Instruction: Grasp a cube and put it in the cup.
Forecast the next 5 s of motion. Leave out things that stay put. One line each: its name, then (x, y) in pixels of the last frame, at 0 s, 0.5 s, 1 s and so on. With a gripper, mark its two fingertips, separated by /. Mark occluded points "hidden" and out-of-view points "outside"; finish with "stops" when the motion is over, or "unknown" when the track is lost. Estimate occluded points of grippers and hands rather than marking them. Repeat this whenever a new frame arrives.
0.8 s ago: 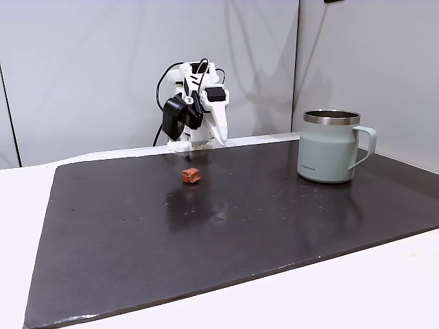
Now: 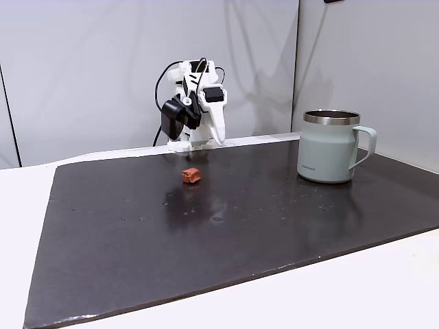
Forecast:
small red-brown cube: (191, 176) (191, 176) (191, 176) (191, 176) (191, 176) (191, 176) (191, 176) (191, 176) (191, 176) (189, 175) (187, 168)
gripper: (219, 146)/(219, 146) (212, 101)/(212, 101) (190, 90)/(190, 90) (186, 125)/(186, 125) (197, 133)/(197, 133) (188, 137)/(201, 140) (186, 152)/(203, 160) (182, 168)/(197, 178) (182, 178)/(195, 188) (182, 180)/(189, 186) (182, 176)/(187, 180)

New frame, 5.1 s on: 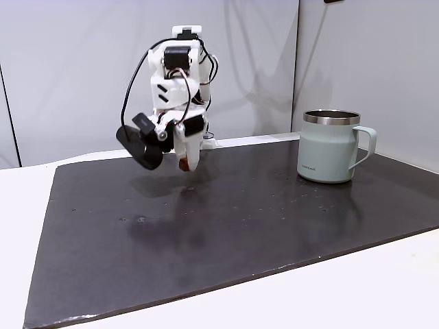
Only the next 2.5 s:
small red-brown cube: (187, 164) (196, 112) (221, 89) (289, 81) (329, 96) (330, 112)
gripper: (184, 169)/(189, 172) (193, 117)/(198, 118) (209, 97)/(214, 95) (287, 85)/(294, 80) (324, 100)/(332, 97) (324, 106)/(341, 101)

